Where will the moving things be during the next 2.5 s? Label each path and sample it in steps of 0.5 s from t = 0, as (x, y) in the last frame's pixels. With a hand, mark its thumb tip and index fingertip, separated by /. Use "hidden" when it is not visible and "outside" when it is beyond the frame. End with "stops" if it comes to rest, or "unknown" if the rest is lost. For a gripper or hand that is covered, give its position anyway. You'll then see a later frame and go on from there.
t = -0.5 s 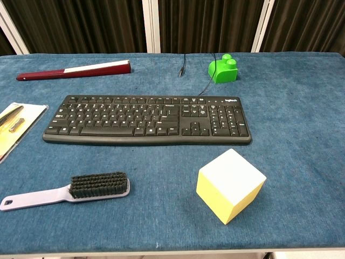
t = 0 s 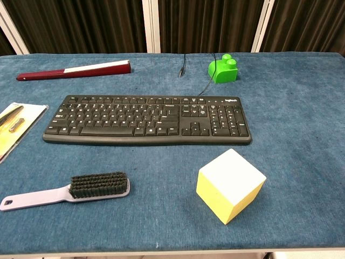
silver and black robot hand: outside (288, 110)/(260, 104) (268, 117)/(243, 122) (263, 122)/(239, 128) (292, 98)/(268, 95) (333, 67)/(306, 51)

